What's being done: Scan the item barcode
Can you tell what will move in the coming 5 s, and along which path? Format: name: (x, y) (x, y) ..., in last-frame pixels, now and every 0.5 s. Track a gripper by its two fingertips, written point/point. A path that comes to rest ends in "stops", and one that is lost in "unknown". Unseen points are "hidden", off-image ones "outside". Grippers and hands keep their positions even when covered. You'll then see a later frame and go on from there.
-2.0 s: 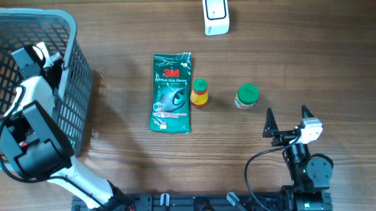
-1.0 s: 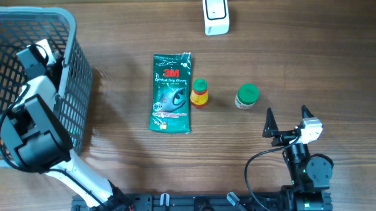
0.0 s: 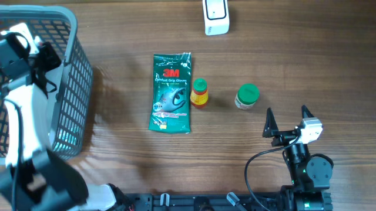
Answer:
small pink packet: hidden (45, 39) (147, 41) (181, 83) (215, 125) (222, 133) stops
robot's left gripper: (34, 56)/(51, 49) (32, 34)/(58, 30) (144, 33)/(165, 41) (210, 75)/(226, 89) (217, 90)/(231, 104) (215, 99)/(229, 113) (148, 48)/(185, 63) (4, 68)/(33, 39) (17, 108)/(31, 78) (53, 135)/(55, 109) (60, 143)/(61, 124)

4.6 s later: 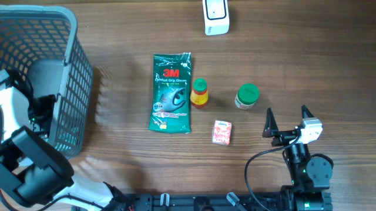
light teal wipes packet: hidden hidden hidden (29, 110) (44, 67) (126, 56) (188, 98) (206, 118) hidden (201, 117) (201, 117)
robot's left gripper: (56, 137)/(57, 113) (61, 146)/(62, 129) (61, 143)/(61, 142) (23, 110)/(23, 109) (28, 62)/(28, 60) (127, 50)/(127, 49) (185, 89)/(186, 88) (203, 112)/(204, 111) (204, 117)/(208, 109) (197, 121)/(210, 97) (143, 93)/(160, 63)

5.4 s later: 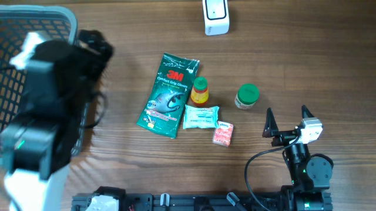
red stick sachet: hidden (36, 147) (36, 147) (36, 147) (36, 147) (36, 148) (38, 145) (37, 132) (26, 98) (48, 58) (140, 37)
robot's left gripper: (77, 66)/(96, 34) outside/(0, 72) (6, 138)/(17, 107) (12, 140)/(23, 115) (18, 153)/(30, 126) (30, 156)/(40, 128) (31, 144)/(32, 143) (37, 133)/(37, 133) (3, 91)/(3, 91) (27, 44)/(27, 44) (135, 22)/(135, 22)

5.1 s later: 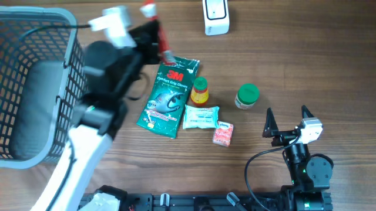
red stick sachet: (159, 33) (215, 58) (232, 79) (229, 85) (229, 87) (231, 88) (232, 96) (232, 104) (232, 110) stops
robot's left gripper: (159, 22)/(159, 22) (223, 50)/(223, 50) (233, 69)/(233, 69) (232, 77)/(234, 77) (234, 78)/(237, 78) (233, 77)/(239, 77) (235, 70)/(241, 70) (231, 48)/(237, 50) (189, 25)/(199, 27) (109, 62)/(149, 66) (113, 102)/(150, 107)

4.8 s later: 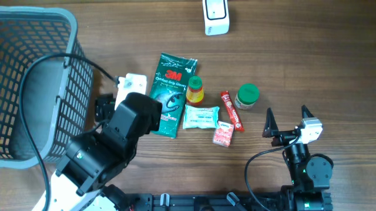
green-lidded jar: (247, 96) (247, 96) (247, 96) (247, 96) (247, 96) (247, 96) (247, 96) (247, 96) (247, 96) (247, 96) (239, 95)
robot's right gripper: (269, 109)/(301, 106) (269, 109)/(301, 106) (269, 109)/(301, 106) (274, 108)/(306, 107) (271, 108)/(299, 107) (276, 103)/(293, 97) (261, 62)/(279, 75) (247, 60)/(253, 85) (249, 77)/(252, 106) (248, 81)/(251, 108) (247, 82)/(252, 101)

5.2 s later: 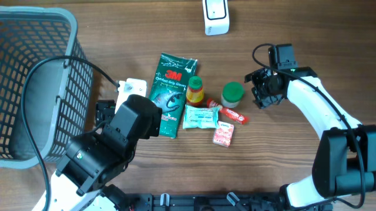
green-lidded jar: (232, 95) (231, 95) (231, 96) (231, 96) (231, 96) (240, 97) (250, 99) (250, 99) (250, 99) (246, 100) (241, 101)
robot's right gripper: (246, 83)/(255, 99) (241, 62)/(262, 79) (221, 70)/(247, 72) (216, 86)/(241, 83) (221, 93)/(239, 91) (234, 88)/(252, 96) (251, 81)/(270, 101) (251, 68)/(269, 88) (241, 81)/(260, 99) (240, 86)/(262, 104) (240, 75)/(263, 94)

